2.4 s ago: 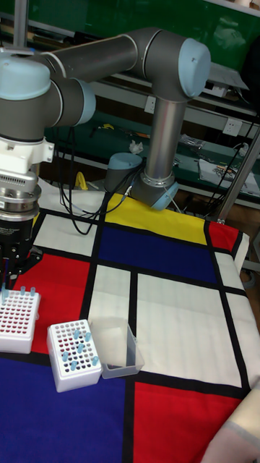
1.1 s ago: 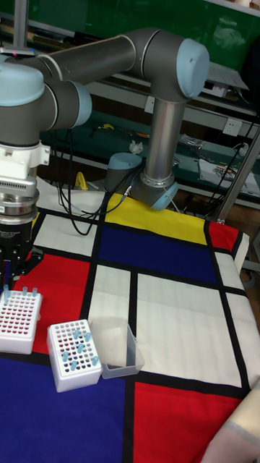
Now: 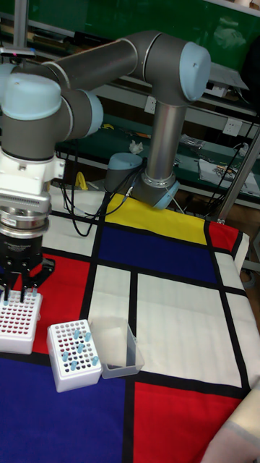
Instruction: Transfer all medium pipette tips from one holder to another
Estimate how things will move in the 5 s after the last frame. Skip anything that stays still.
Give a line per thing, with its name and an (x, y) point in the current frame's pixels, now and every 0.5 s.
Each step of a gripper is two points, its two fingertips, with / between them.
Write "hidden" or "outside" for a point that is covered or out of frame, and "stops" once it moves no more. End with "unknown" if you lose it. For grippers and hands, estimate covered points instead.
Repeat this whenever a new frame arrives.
black two-finger gripper: (6, 301)/(22, 302) (31, 310)/(45, 312) (51, 320)/(64, 322) (63, 328)/(76, 330) (75, 337)/(88, 338) (74, 336)/(86, 337) (72, 336)/(84, 337) (70, 335)/(82, 336) (70, 336)/(82, 337) stops

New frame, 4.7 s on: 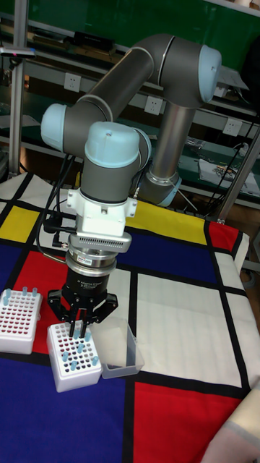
blue pipette tip: (76, 337) (76, 338) (77, 337) (78, 335) (80, 329) (82, 315) (68, 304) (44, 294) (21, 284) (20, 285) (19, 287)
black two-finger gripper: (71, 337)/(82, 337) (72, 337)/(81, 338) (74, 336)/(80, 337) (76, 333)/(82, 334) (77, 326)/(84, 327) (79, 312)/(86, 313) (66, 300)/(73, 301) (42, 290)/(48, 291) (17, 280)/(24, 281) (17, 281)/(24, 282) (16, 282)/(23, 284)

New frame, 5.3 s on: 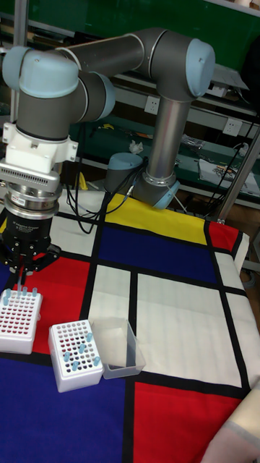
blue pipette tip: (19, 288) (20, 292) (21, 293) (21, 294) (21, 294) (21, 294) (22, 294) (22, 295) (23, 296) stops
black two-finger gripper: (16, 283)/(23, 284) (17, 288)/(24, 289) (17, 289)/(24, 291) (17, 290)/(24, 291) (17, 290)/(24, 291) (18, 291)/(25, 292) (19, 291)/(26, 292) (19, 292)/(26, 293) (20, 293)/(27, 294) stops

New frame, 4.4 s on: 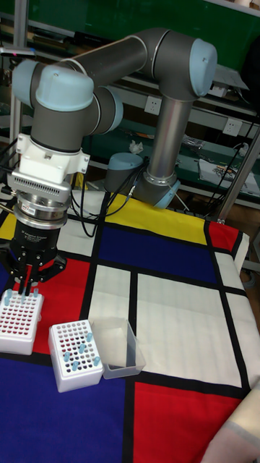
blue pipette tip: (24, 297) (23, 297) (23, 299) (23, 304) (23, 307) stops
black two-finger gripper: (20, 294)/(27, 295) (20, 294)/(27, 296) (20, 295)/(28, 297) (20, 297)/(29, 299) (19, 298)/(30, 300) (20, 299)/(32, 301) (31, 304)/(42, 306) (42, 309)/(52, 311) (67, 316)/(77, 318) (82, 329)/(92, 331) (86, 340)/(97, 342)

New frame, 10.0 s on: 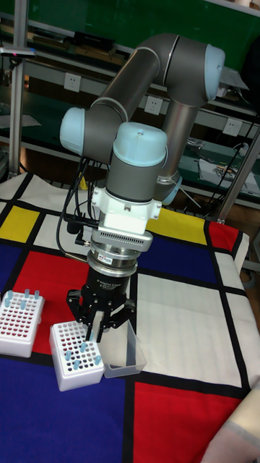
blue pipette tip: (90, 339) (90, 339) (90, 339) (90, 339) (90, 339) (90, 339) (90, 339) (91, 336) (92, 332) (89, 327) (72, 314)
black two-finger gripper: (87, 341)/(98, 343) (86, 341)/(98, 343) (85, 342)/(98, 344) (84, 341)/(95, 343) (85, 341)/(95, 343) (86, 341)/(94, 343) (86, 340)/(93, 342) (87, 336)/(94, 337) (88, 331)/(95, 333) (85, 325)/(93, 327) (69, 311)/(76, 313)

